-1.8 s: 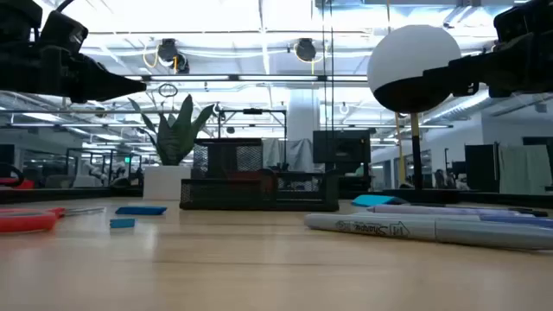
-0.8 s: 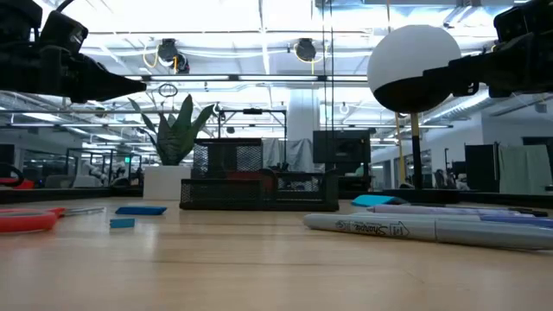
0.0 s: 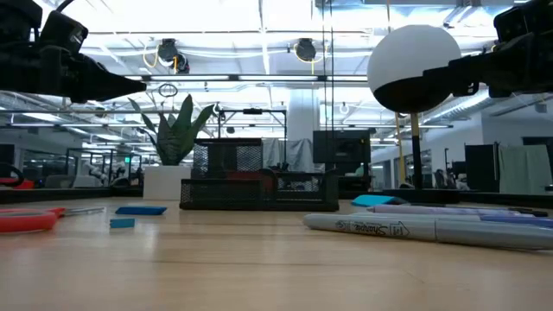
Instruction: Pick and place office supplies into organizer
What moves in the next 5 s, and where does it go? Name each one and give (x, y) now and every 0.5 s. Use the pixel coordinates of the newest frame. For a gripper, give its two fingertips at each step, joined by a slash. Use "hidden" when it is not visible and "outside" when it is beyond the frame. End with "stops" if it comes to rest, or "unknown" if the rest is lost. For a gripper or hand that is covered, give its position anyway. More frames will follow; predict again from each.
robot's right gripper: (451, 78)/(427, 85) (451, 78)/(427, 85) (451, 78)/(427, 84) (451, 78)/(427, 84) (451, 78)/(427, 84) (451, 78)/(427, 85) (451, 78)/(427, 85) (451, 78)/(427, 84) (451, 78)/(427, 84) (451, 77)/(427, 84) (444, 24)/(427, 39)

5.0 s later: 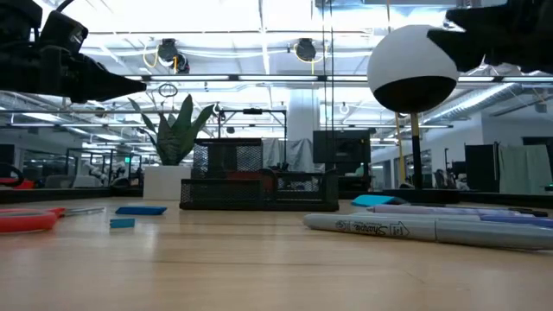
robot's right gripper: (444, 24)/(427, 39) (441, 8)/(429, 35) (442, 5)/(429, 35) outside outside outside outside outside (402, 18)/(414, 36) (437, 75)/(445, 78) (438, 112)/(443, 113)

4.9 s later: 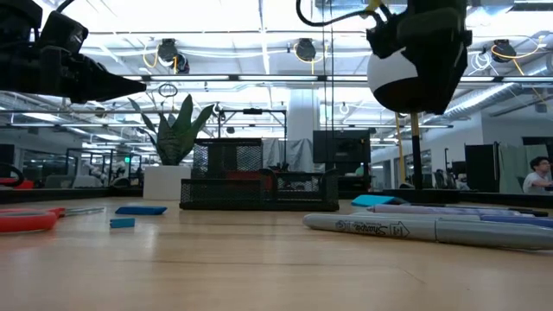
robot's right gripper: (436, 107)/(442, 108) (447, 143)/(451, 144) (442, 163)/(446, 167) (450, 182)/(456, 186) (464, 204)/(470, 204) (464, 205)/(469, 205) (465, 205)/(465, 205) (461, 206)/(464, 205) (471, 208)/(475, 201) (476, 207)/(476, 202) (468, 206)/(466, 204)

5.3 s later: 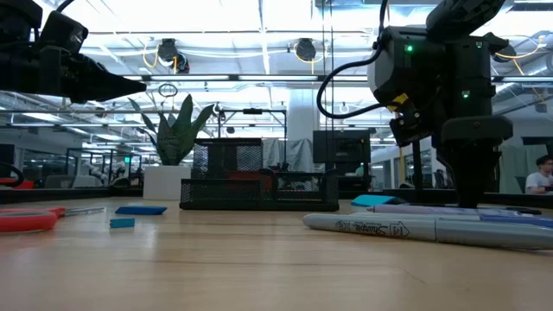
black pen: (491, 208) (489, 208) (404, 158) (319, 108) (268, 49) (261, 36) stops
robot's left gripper: (145, 89)/(144, 89) (145, 89)/(144, 89) (145, 89)/(144, 89) (145, 89)/(144, 89) (145, 89)/(144, 88) (145, 89)/(144, 89) (146, 84)/(145, 82) (145, 63)/(144, 60) (146, 66)/(144, 58) (149, 56)/(141, 37) (178, 44)/(171, 29)
robot's right gripper: (465, 205)/(465, 205) (463, 202)/(463, 202) (417, 160)/(416, 161) (316, 108)/(316, 109) (262, 40)/(262, 41) stops

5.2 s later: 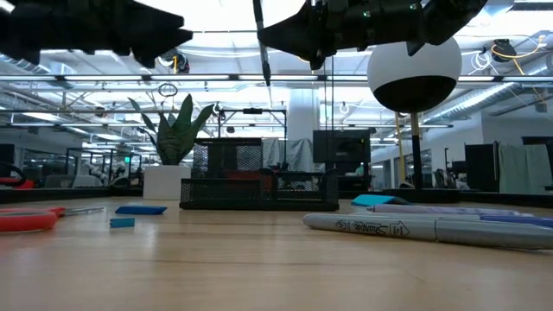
black pen: (262, 35) (262, 32) (262, 31) (262, 30) (262, 30) (262, 29) (260, 30) (259, 31) (251, 29) (234, 18) (237, 8)
robot's left gripper: (195, 34)/(187, 22) (235, 27)/(233, 15) (241, 15)/(240, 1) (254, 12)/outside (260, 12)/outside (285, 17)/(288, 3) (279, 3)/outside (279, 0)/outside outside outside outside
robot's right gripper: (263, 37)/(263, 38) (262, 32)/(262, 33) (262, 30)/(262, 31) (262, 30)/(262, 31) (262, 29)/(262, 30) (262, 27)/(262, 28) (262, 28)/(262, 29) (262, 28)/(262, 31) (264, 36)/(263, 41) (274, 45)/(274, 32) (286, 38)/(279, 2)

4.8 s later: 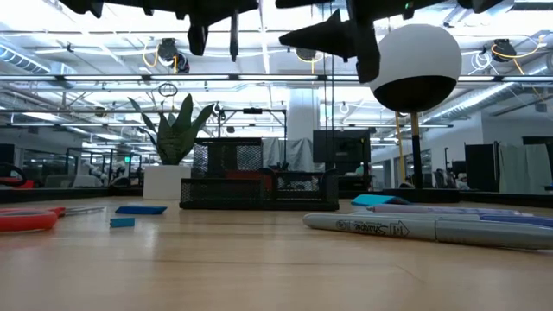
black pen: (235, 13) (240, 2) (261, 7) (263, 9) (266, 10) (275, 7) (283, 3) (292, 2) (279, 47) (274, 77) (256, 93)
robot's left gripper: (258, 3)/outside outside (282, 0)/outside outside (286, 10)/(286, 4) (285, 9)/outside (281, 28)/outside (247, 1)/outside (221, 2)/outside stops
robot's right gripper: (285, 38)/(280, 7) (284, 30)/outside (266, 50)/(258, 7) (254, 58)/(247, 20) (251, 36)/(250, 28) (250, 20)/(249, 12) (266, 1)/outside outside (269, 24)/(270, 24) (268, 54)/(268, 55) (246, 72)/(247, 72)

